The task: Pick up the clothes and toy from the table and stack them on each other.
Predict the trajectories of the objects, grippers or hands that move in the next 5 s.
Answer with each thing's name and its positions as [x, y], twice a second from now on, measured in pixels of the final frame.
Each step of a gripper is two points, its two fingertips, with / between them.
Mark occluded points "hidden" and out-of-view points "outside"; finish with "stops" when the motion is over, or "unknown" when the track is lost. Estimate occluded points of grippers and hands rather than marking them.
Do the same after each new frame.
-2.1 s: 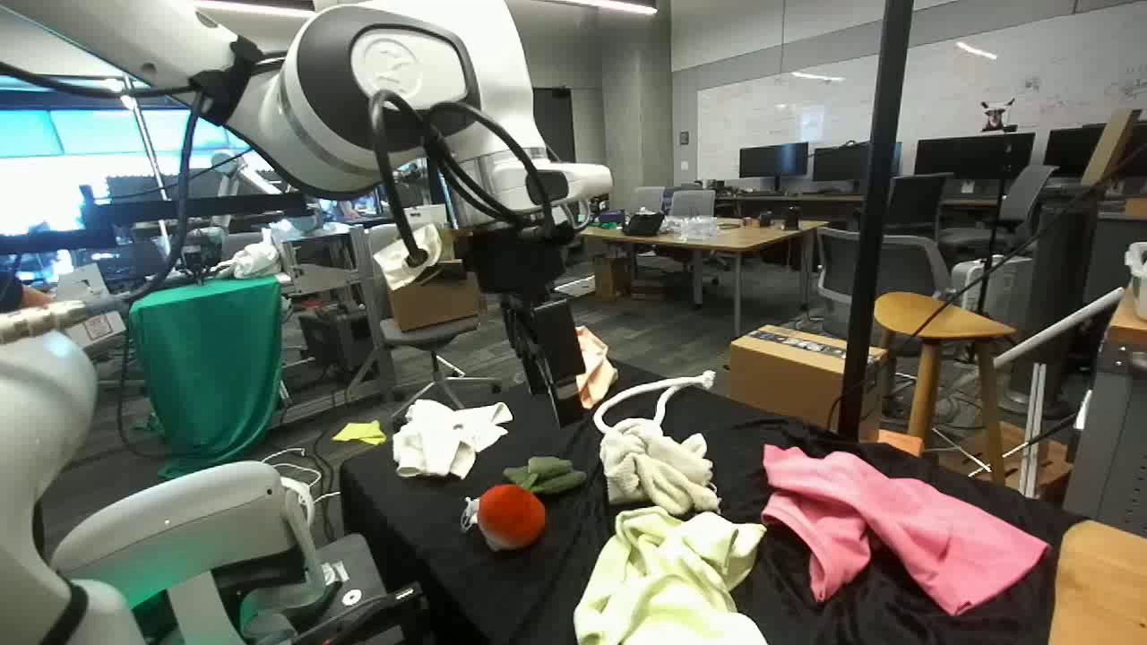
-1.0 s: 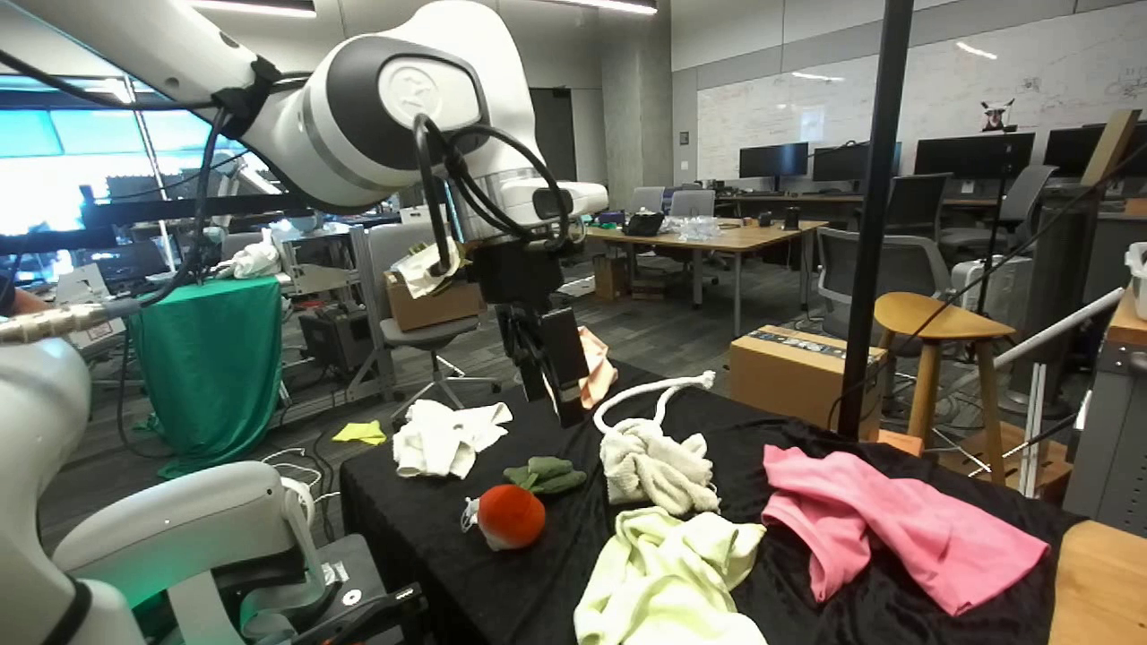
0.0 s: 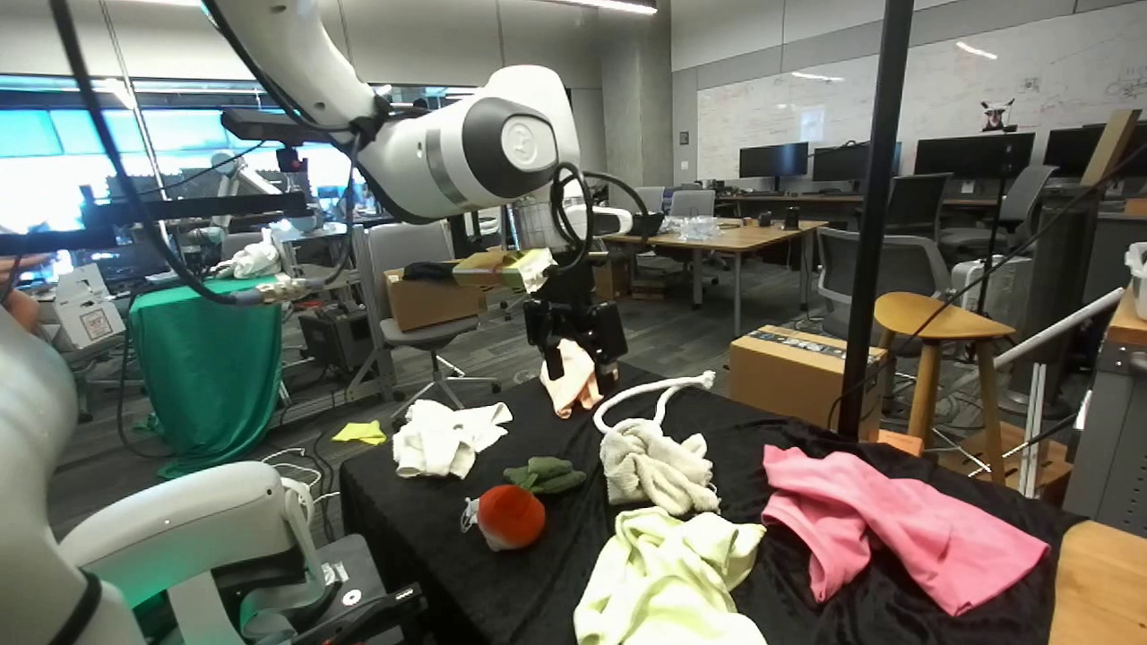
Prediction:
cream knitted cloth: [658, 469] [658, 469] [658, 469] [662, 471] [672, 474] [674, 472] [668, 455] [654, 422] [633, 394] [629, 387] [629, 399]
gripper: [608, 390]/[560, 378] [623, 397]/[571, 387] [639, 430]/[583, 419] [663, 454]/[606, 444] [689, 468]/[635, 463] [669, 468]/[645, 465] [657, 445]/[645, 444] [643, 391]/[631, 391] [610, 350]/[600, 350] [610, 338]/[600, 338] [614, 349]/[583, 346]

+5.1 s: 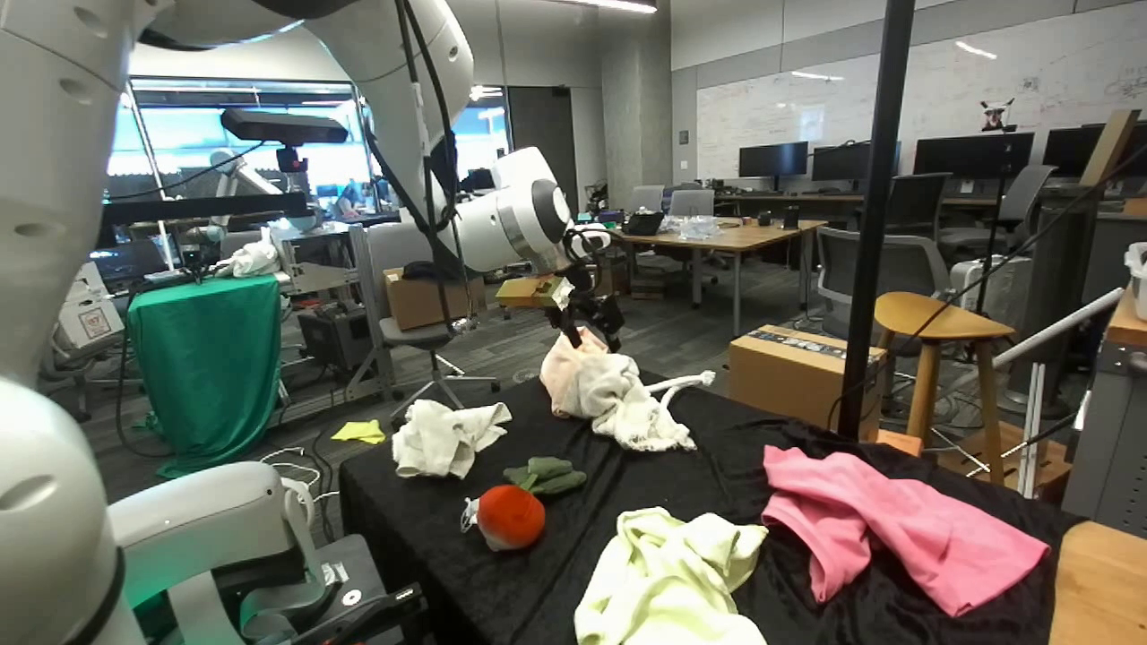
pink cloth: [889, 527] [889, 527] [889, 527] [889, 527] [889, 527] [889, 527] [889, 527] [892, 526] [888, 515] [876, 508] [813, 475]
gripper: [615, 348]/[580, 345] [646, 368]/[606, 364] [724, 420]/[674, 406] [788, 462]/[729, 432] [805, 495]/[748, 451] [842, 522]/[781, 473] [874, 533]/[808, 483] [890, 539]/[825, 489] [871, 518]/[830, 488] [842, 498]/[834, 493] [803, 464]/[795, 460]

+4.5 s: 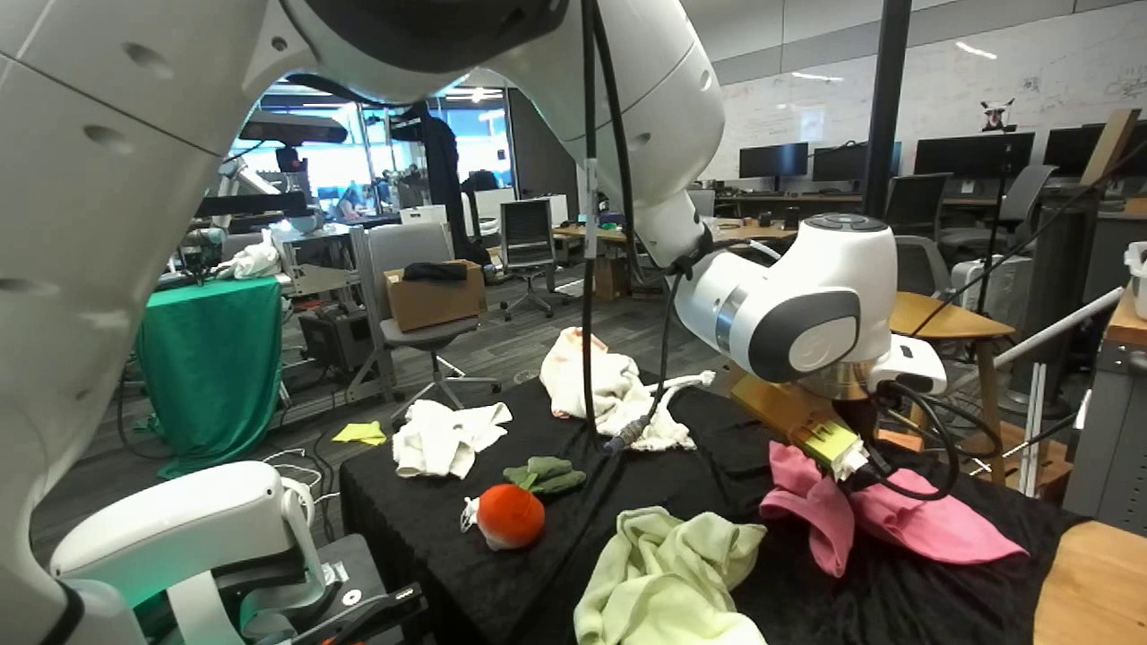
pink cloth: [875, 507] [808, 473] [735, 437] [616, 393] [577, 350] [573, 376] [573, 399] stops
gripper: [840, 498]/[832, 492] [799, 461]/[791, 456] [727, 407]/[719, 405] [611, 359]/[604, 359] [569, 312]/[563, 312] [575, 310]/[568, 310] [596, 312]/[567, 311] [634, 338]/[595, 335] [659, 434]/[620, 420] [681, 549]/[646, 511] [672, 615]/[644, 559]

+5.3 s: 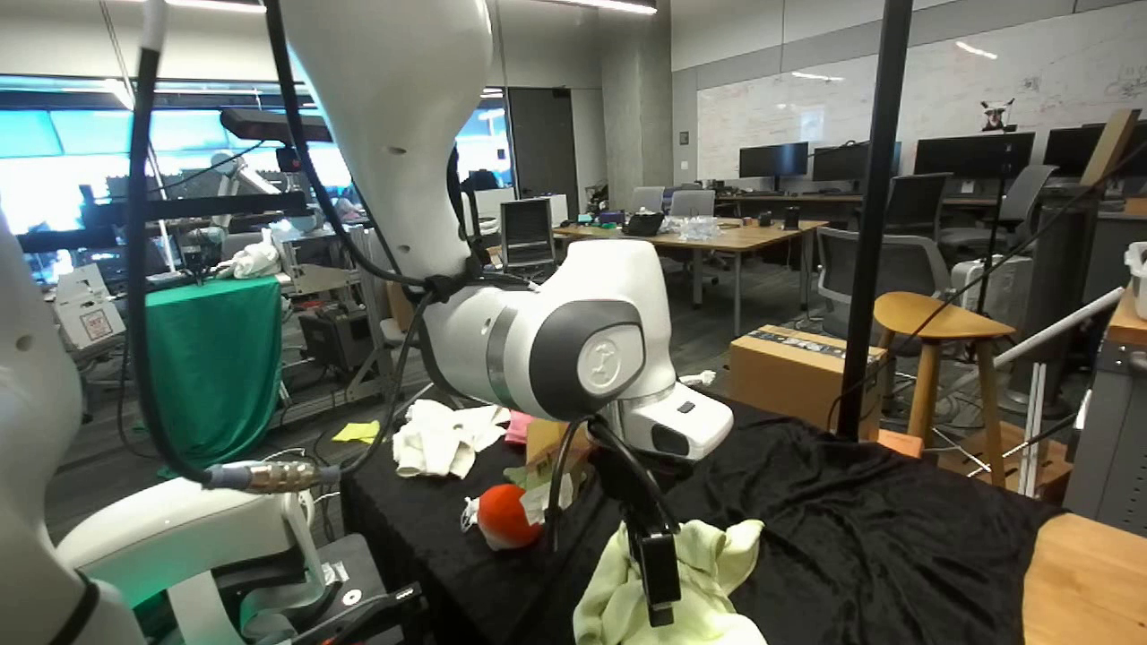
light green cloth: [668, 589] [670, 589] [670, 589] [672, 589] [677, 588] [682, 583] [684, 545] [681, 456] [663, 384] [618, 359] [610, 348]
gripper: [662, 618]/[640, 555] [649, 589]/[628, 527] [663, 578]/[640, 516] [667, 596]/[649, 531] [657, 575]/[649, 544] [648, 557]/[646, 552] [679, 516]/[677, 511] [705, 410]/[702, 407] [632, 345]/[628, 344] [588, 336]/[585, 336] [591, 317]/[588, 317]

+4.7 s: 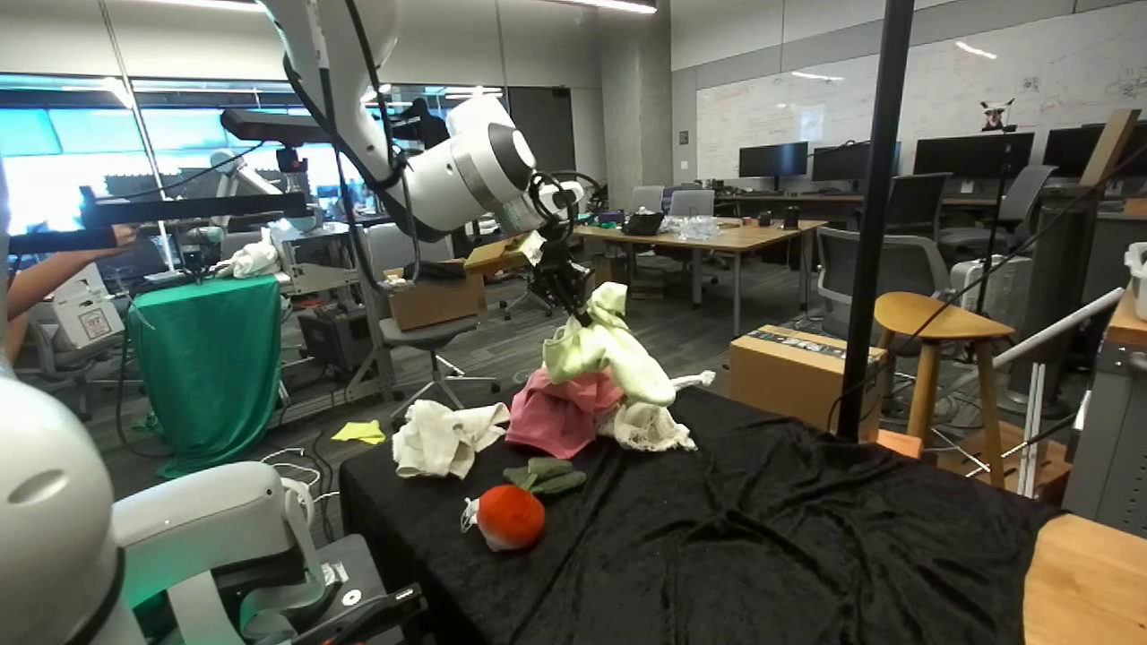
light green cloth: [608, 348] [613, 348] [615, 361] [618, 375] stops
gripper: [587, 324]/[583, 324] [595, 321]/[592, 321] [606, 322]/[585, 326] [616, 326]/[577, 333] [603, 374]/[563, 373] [565, 455]/[527, 441] [524, 506]/[490, 480] [524, 519]/[491, 487] [533, 520]/[501, 487] [533, 521]/[510, 498] [526, 514]/[519, 507]

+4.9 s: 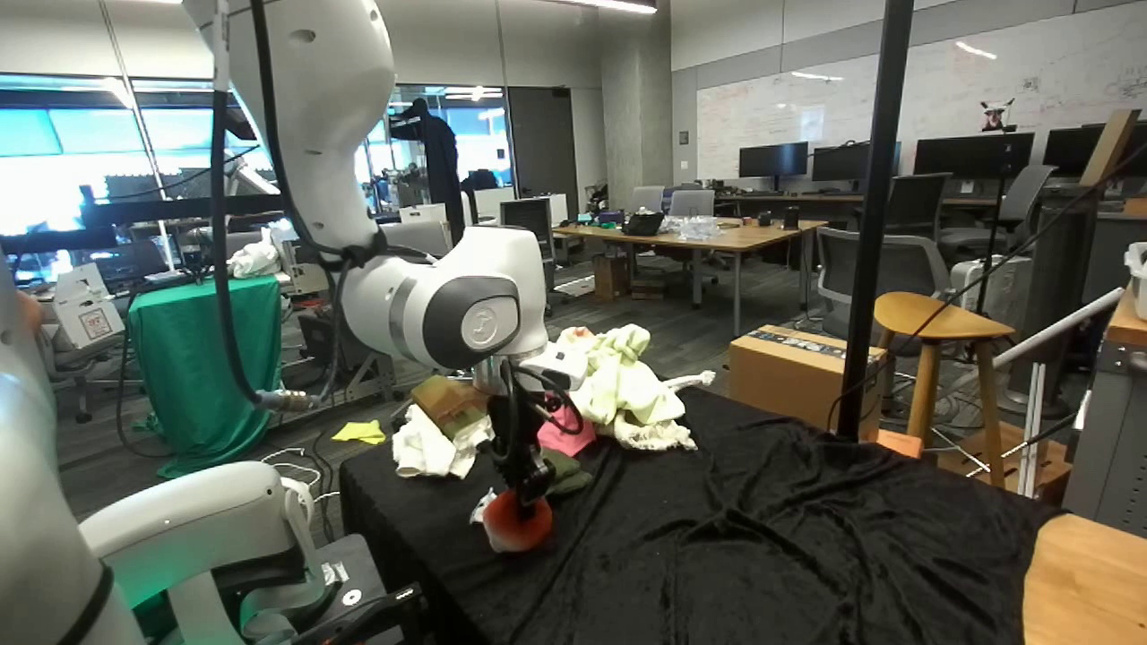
red plush radish with green leaves: [527, 507] [536, 486] [549, 452] [561, 400] [565, 364] [567, 358] [569, 366] [569, 376] [567, 393] [564, 409] [562, 423]
gripper: [526, 515]/[518, 507] [530, 501]/[524, 495] [549, 453]/[543, 448] [560, 400]/[555, 395] [563, 356]/[557, 351] [561, 375]/[555, 371] [568, 390]/[562, 386] [569, 369]/[562, 367] [568, 385]/[562, 383] [571, 406]/[544, 399] [572, 390]/[534, 383]

